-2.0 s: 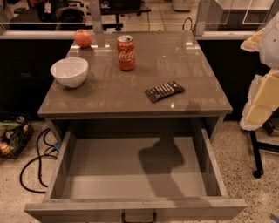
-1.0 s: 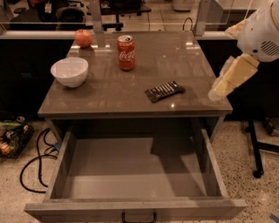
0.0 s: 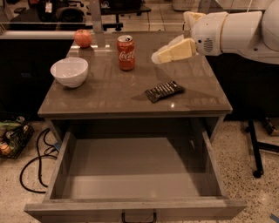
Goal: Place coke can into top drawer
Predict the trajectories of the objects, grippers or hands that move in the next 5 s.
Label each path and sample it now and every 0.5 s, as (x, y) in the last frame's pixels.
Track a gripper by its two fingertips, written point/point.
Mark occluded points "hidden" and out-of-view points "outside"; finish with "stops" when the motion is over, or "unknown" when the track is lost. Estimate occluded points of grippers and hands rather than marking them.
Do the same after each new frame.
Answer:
red Coca-Cola can: (126, 53) (126, 53) (126, 53) (126, 53) (126, 53) (124, 53) (120, 55) (120, 55) (121, 54) (122, 53) (131, 55)
robot gripper: (154, 59)/(185, 14) (146, 57)/(178, 14) (132, 53)/(163, 15) (124, 55)/(154, 20) (116, 57)/(145, 25) (110, 56)/(133, 31) (108, 51)/(118, 37) (108, 51)/(118, 37) (109, 50)/(119, 36) (110, 49)/(119, 36) (119, 51)/(129, 36)

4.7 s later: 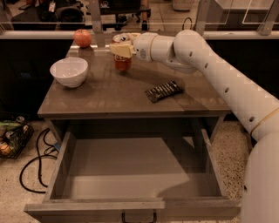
red Coca-Cola can: (122, 53) (135, 56) (149, 59) (150, 83) (151, 106) (139, 117) (126, 128) (119, 147) (104, 163) (90, 167) (86, 168)
robot gripper: (110, 48)/(119, 35) (123, 52)/(134, 36) (136, 55)/(148, 37) (136, 81)/(148, 59) (136, 106)/(149, 81) (126, 118)/(135, 95) (116, 130)/(122, 108) (107, 150)/(114, 128) (92, 169)/(99, 145) (78, 173)/(83, 150) (74, 174)/(79, 151)

